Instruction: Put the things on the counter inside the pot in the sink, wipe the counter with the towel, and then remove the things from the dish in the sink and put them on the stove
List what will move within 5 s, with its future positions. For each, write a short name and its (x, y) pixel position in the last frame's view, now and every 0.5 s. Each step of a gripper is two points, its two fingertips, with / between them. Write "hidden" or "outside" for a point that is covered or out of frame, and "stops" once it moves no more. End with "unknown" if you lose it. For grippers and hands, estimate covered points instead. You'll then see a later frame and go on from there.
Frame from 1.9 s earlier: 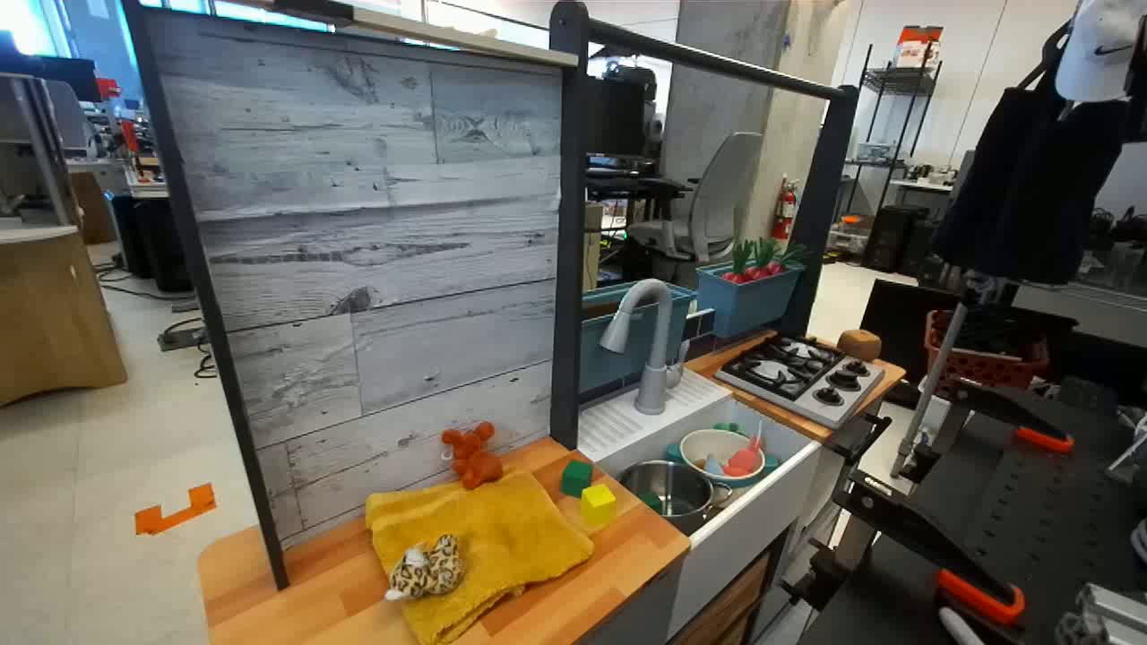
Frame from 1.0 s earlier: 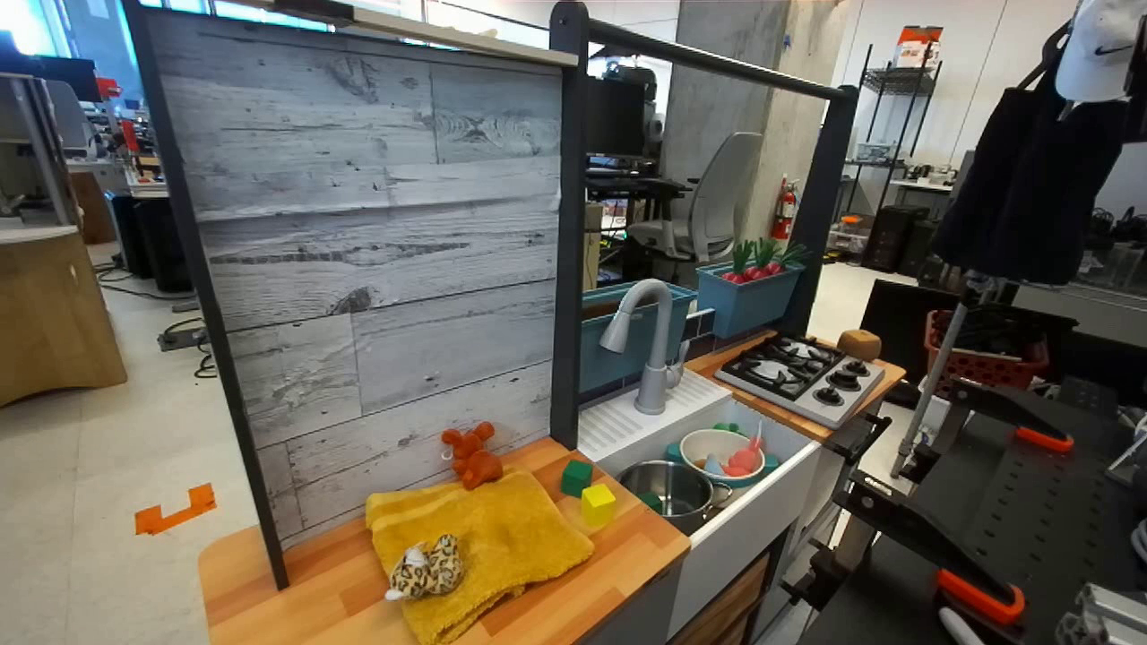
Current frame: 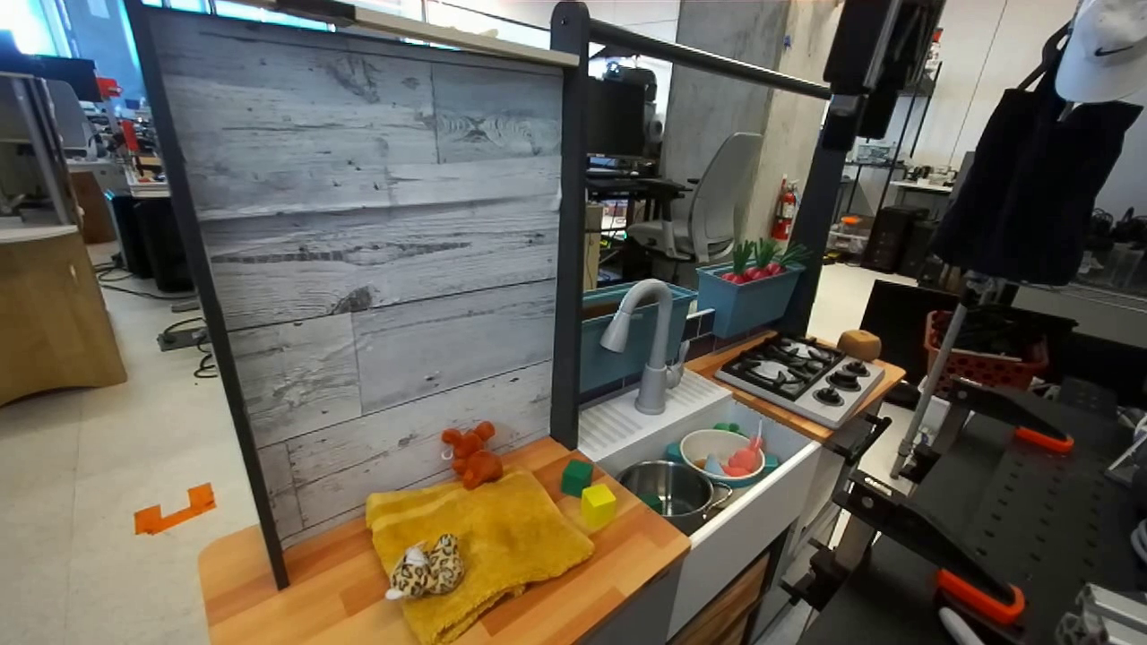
leopard plush toy: (425, 570) (425, 570) (425, 570) (425, 570) (425, 570) (423, 569) (419, 569) (421, 565) (496, 527) (569, 489) (615, 467)
yellow cube: (597, 503) (597, 503) (597, 503) (597, 503) (597, 503) (597, 503) (597, 503) (597, 503) (597, 503) (601, 503) (657, 503)
gripper: (870, 136)/(838, 148) (858, 142)/(825, 155) (738, 225)/(689, 244) (584, 354)/(494, 392) (564, 372)/(470, 409) (503, 468)/(398, 511) (467, 529)/(368, 572) (432, 550)/(389, 567) (469, 504)/(455, 508) (575, 486)/(562, 488) (622, 457)/(611, 459)

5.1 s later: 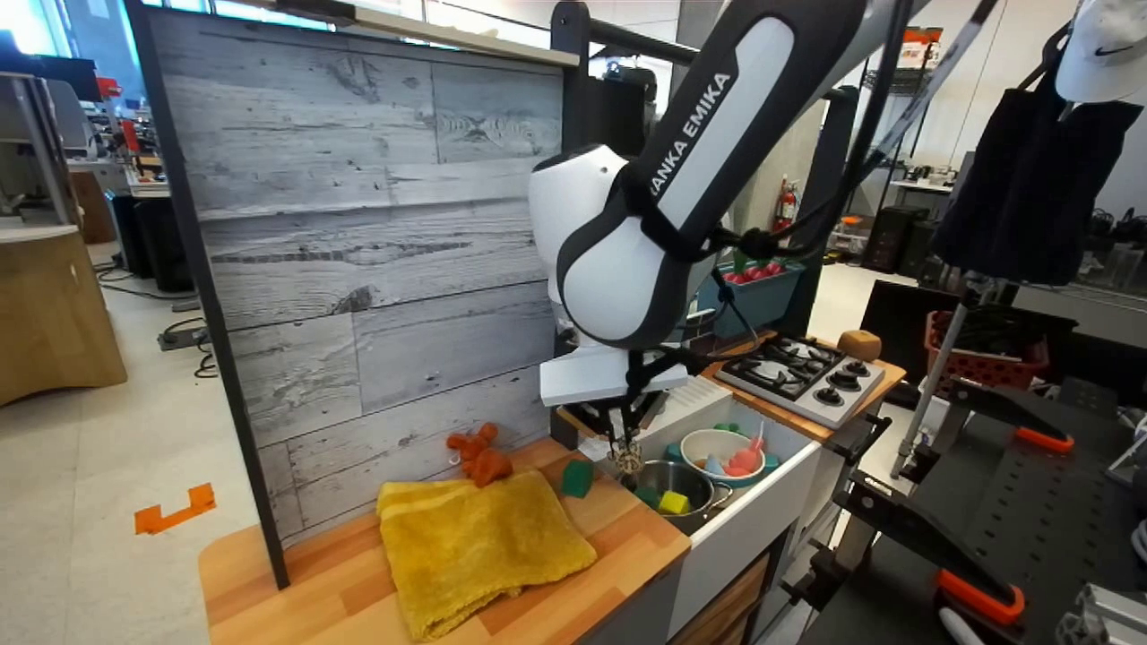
leopard plush toy: (627, 460) (656, 457) (671, 492) (677, 507) stops
green cube: (575, 477) (575, 477) (575, 477) (575, 477) (575, 477) (575, 477) (575, 477) (594, 468) (662, 464) (663, 488) (660, 478)
gripper: (630, 447)/(619, 449) (662, 440)/(644, 443) (644, 419)/(587, 419) (608, 436)/(536, 424) (602, 472)/(543, 462) (598, 487)/(538, 479) (590, 488)/(559, 484) (604, 481)/(580, 477) (681, 477)/(657, 475) (664, 471)/(611, 468) (586, 403)/(513, 403)

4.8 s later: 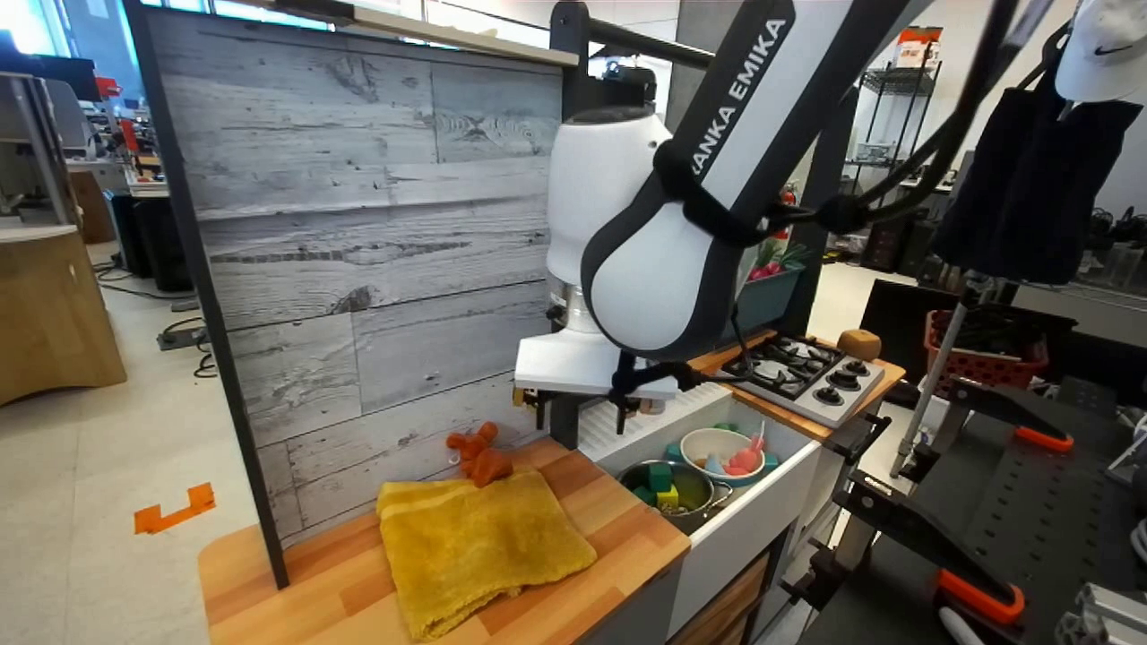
orange plush toy: (480, 455) (480, 455) (480, 455) (457, 472) (473, 471) (561, 466) (661, 459) (677, 472) (681, 487) stops
yellow towel: (477, 546) (477, 546) (477, 546) (458, 556) (448, 568) stops
gripper: (618, 428)/(546, 425) (535, 402)/(460, 405) (508, 433)/(448, 436) (468, 459)/(437, 461) (474, 465)/(471, 465) (577, 428)/(573, 428) (670, 439)/(667, 439) (671, 437)/(633, 439) (544, 434)/(473, 427) (469, 508)/(366, 515) (469, 545)/(367, 561)

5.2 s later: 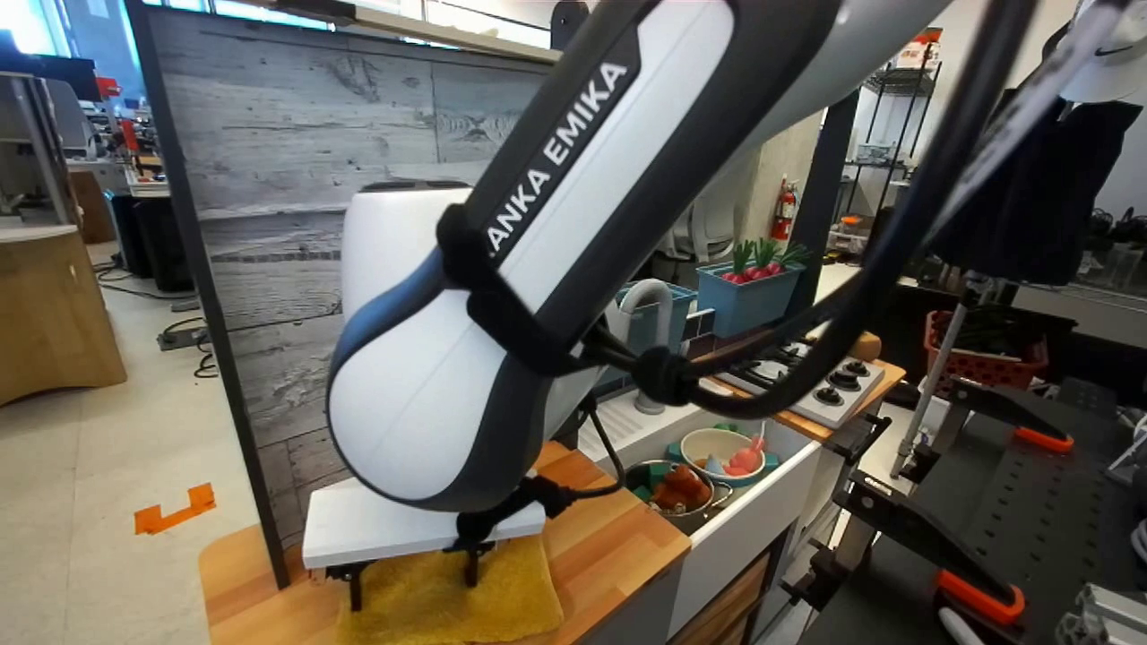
yellow towel: (446, 573) (444, 581) (442, 588) (478, 567) (496, 561) (449, 612) (429, 617) (409, 621) (447, 591) (498, 549) (482, 559)
gripper: (469, 574)/(366, 596) (508, 582)/(414, 605) outside (520, 566)/(434, 586) (505, 584)/(414, 602) (514, 622)/outside (616, 534)/(542, 547) (492, 607)/(396, 616) outside (536, 543)/(461, 538) outside

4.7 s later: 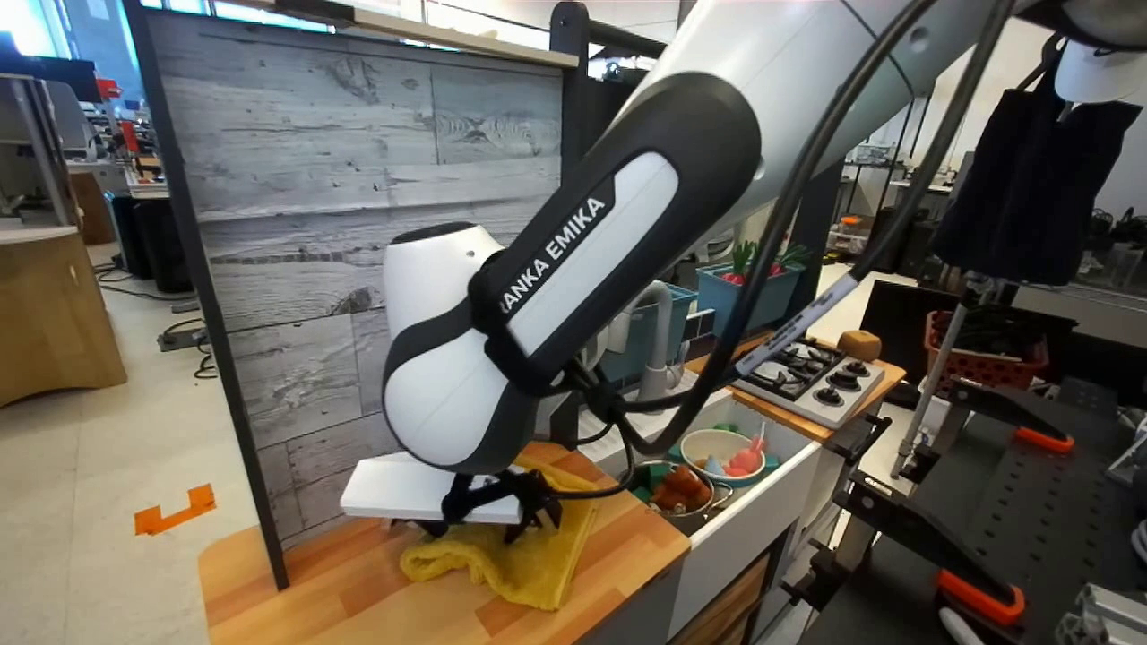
yellow towel: (507, 539) (469, 569) (467, 576) (487, 564) (373, 627) (541, 553) (551, 555) (550, 562) (549, 565) (505, 564) (372, 618)
gripper: (520, 553)/(442, 551) outside (517, 583)/(431, 590) (527, 567)/(443, 579) outside (559, 561)/(479, 572) (537, 573)/(453, 583) outside (582, 553)/(504, 571) (534, 568)/(450, 583) outside

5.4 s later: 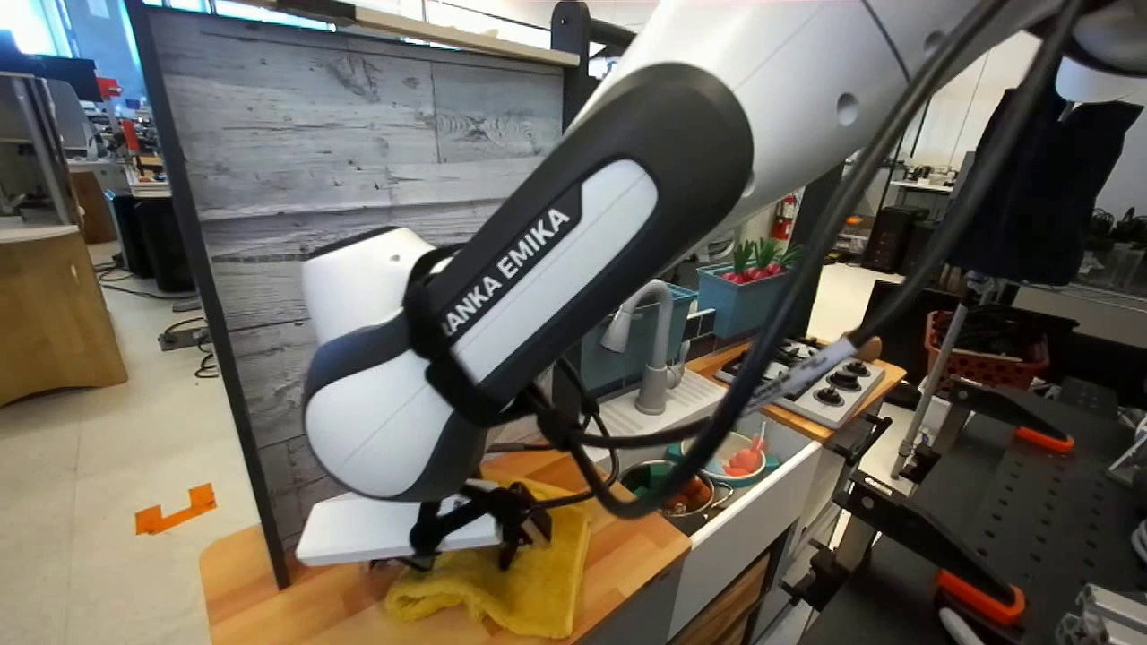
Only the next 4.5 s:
yellow towel: (493, 564) (478, 557) (463, 549) stops
gripper: (515, 574)/(430, 587) (531, 553)/(450, 564) (481, 530)/(393, 556) (543, 430)/(468, 446) (594, 432)/(524, 453) (666, 405)/(607, 426) (743, 406)/(687, 414) (741, 421)/(686, 435) (750, 442)/(701, 462) (746, 442)/(697, 464)

